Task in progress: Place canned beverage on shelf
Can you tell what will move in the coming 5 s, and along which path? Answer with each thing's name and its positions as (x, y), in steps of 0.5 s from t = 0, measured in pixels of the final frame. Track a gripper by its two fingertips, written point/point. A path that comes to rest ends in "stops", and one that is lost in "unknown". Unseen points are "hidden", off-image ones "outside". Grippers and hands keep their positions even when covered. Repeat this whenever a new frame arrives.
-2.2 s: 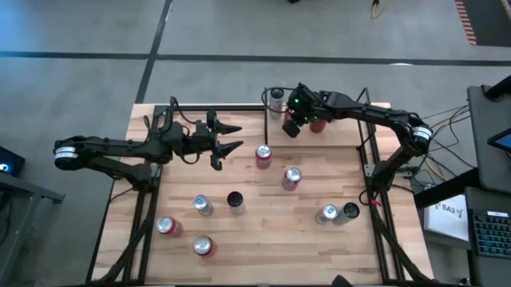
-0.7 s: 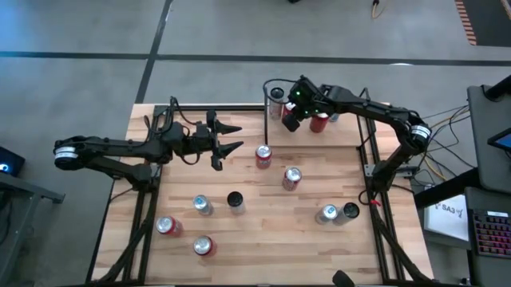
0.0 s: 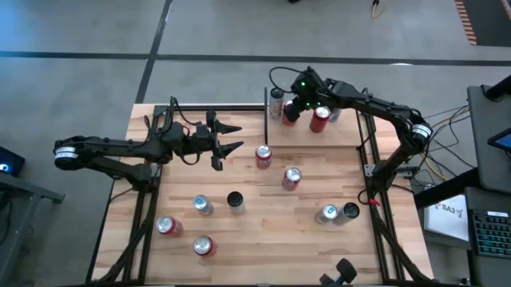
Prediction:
robot's right gripper: (293, 103)/(293, 103) (293, 103)/(293, 103) (295, 102)/(295, 102) (295, 98)/(295, 98) (299, 114)/(299, 114) (296, 111)/(296, 111) (297, 109)/(297, 109) (296, 110)/(296, 110) (295, 109)/(295, 109) (295, 111)/(295, 111) (287, 127)/(287, 127)

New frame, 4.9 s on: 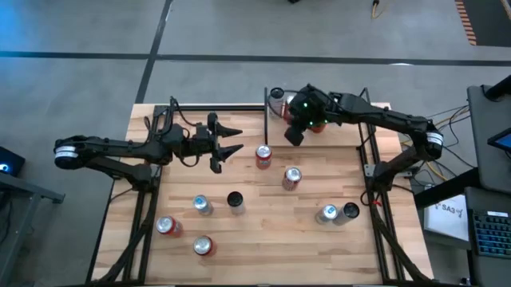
robot's left gripper: (243, 133)/(244, 145) (243, 142)/(243, 154) (243, 148)/(242, 162) (242, 152)/(241, 166) (250, 163)/(247, 176) (261, 173)/(259, 187) (245, 183)/(245, 196) (219, 203)/(220, 216) (208, 227)/(210, 241) (207, 232)/(211, 251) (205, 243)/(209, 263)
robot's right gripper: (288, 123)/(288, 123) (283, 146)/(283, 146) (286, 170)/(286, 170) (295, 189)/(295, 189) (301, 198)/(301, 198) (309, 204)/(309, 204) (305, 206)/(305, 206) (305, 206)/(305, 206) (307, 206)/(307, 206) (314, 213)/(314, 213) (314, 217)/(314, 217)

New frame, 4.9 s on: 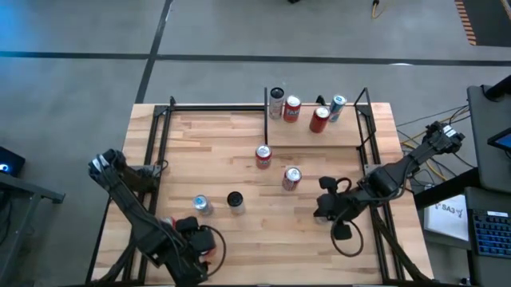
robot's left gripper: (206, 242)/(210, 263) (201, 239)/(206, 258) (201, 239)/(205, 259) (201, 236)/(205, 256) (200, 235)/(204, 254) (200, 234)/(205, 253) (203, 234)/(207, 253) (204, 235)/(208, 252) (205, 229)/(211, 252) stops
robot's right gripper: (315, 216)/(315, 216) (316, 220)/(316, 220) (323, 227)/(323, 227) stops

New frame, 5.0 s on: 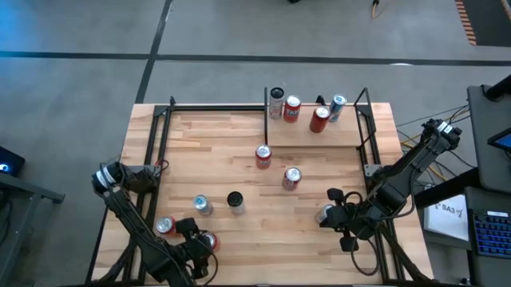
red soda can: (209, 242) (221, 242) (246, 211) (270, 175) (288, 141) (296, 128) (295, 127) (291, 130) (289, 132) stops
robot's left gripper: (207, 232)/(212, 250) (220, 230)/(222, 250) (247, 199)/(246, 219) (271, 162)/(268, 181) (290, 125)/(290, 143) (295, 114)/(297, 131) (294, 118)/(295, 134) (289, 122)/(290, 137) stops
robot's right gripper: (321, 226)/(321, 226) (319, 228)/(319, 228) (317, 232)/(317, 232) (321, 228)/(321, 228) (318, 217)/(318, 217) (311, 203)/(311, 203) (311, 196)/(311, 196) stops

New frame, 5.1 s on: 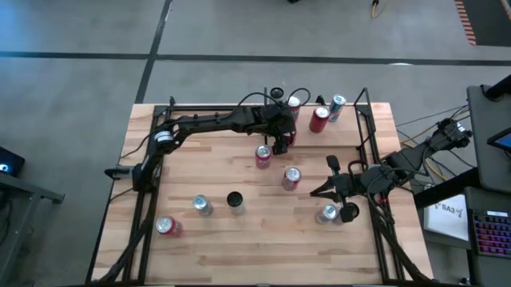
robot's left gripper: (287, 125)/(288, 140) (287, 124)/(288, 139) (286, 123)/(287, 138) (288, 121)/(290, 138) (290, 114)/(292, 132) (287, 106)/(290, 126) (271, 116)/(275, 137) (255, 123)/(258, 144) (246, 123)/(251, 143) stops
robot's right gripper: (311, 195)/(311, 195) (311, 195)/(311, 195) (311, 195)/(311, 195) (311, 195)/(311, 195) (308, 181)/(308, 181) (305, 159)/(305, 159) (302, 144)/(302, 144) (295, 128)/(295, 128) (287, 125)/(287, 125) (290, 128)/(290, 128) (292, 128)/(292, 128)

